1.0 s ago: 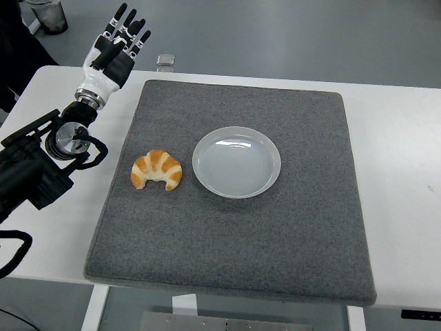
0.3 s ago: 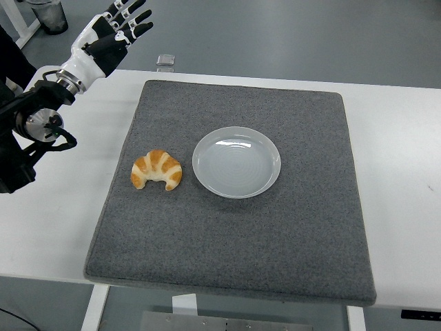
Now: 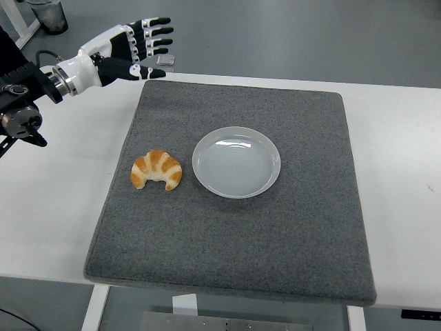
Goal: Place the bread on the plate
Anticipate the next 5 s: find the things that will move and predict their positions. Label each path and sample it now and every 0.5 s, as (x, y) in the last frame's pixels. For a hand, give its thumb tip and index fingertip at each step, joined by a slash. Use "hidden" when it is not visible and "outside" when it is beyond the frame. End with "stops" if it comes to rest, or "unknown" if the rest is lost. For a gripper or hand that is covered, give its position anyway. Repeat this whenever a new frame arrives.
croissant: (156, 169) (156, 169) (156, 169) (157, 170) (158, 172) (157, 173) (154, 175) (155, 176) (153, 173) (150, 161) (169, 107)
black and white robot hand: (165, 74)/(170, 21) (138, 135)/(172, 85) (121, 178)/(168, 141) (137, 188)/(182, 156) (145, 191)/(187, 163) (146, 188)/(183, 166) (143, 188)/(178, 168) (148, 188)/(177, 171) (150, 184)/(176, 169) (147, 170)/(172, 156) (167, 118)/(193, 101)

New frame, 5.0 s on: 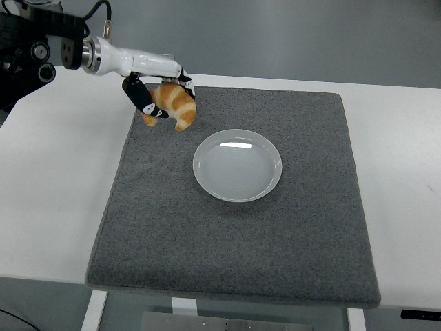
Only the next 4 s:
croissant: (170, 105) (215, 100) (234, 143) (232, 166) (234, 165) (240, 158) (235, 158) stops
black and white robot hand: (167, 116)/(194, 99) (211, 111)/(241, 95) (230, 151)/(257, 140) (227, 174)/(254, 164) (229, 172)/(257, 161) (240, 162)/(278, 138) (243, 95)/(275, 64) (192, 16)/(196, 1) (137, 19)/(128, 2)

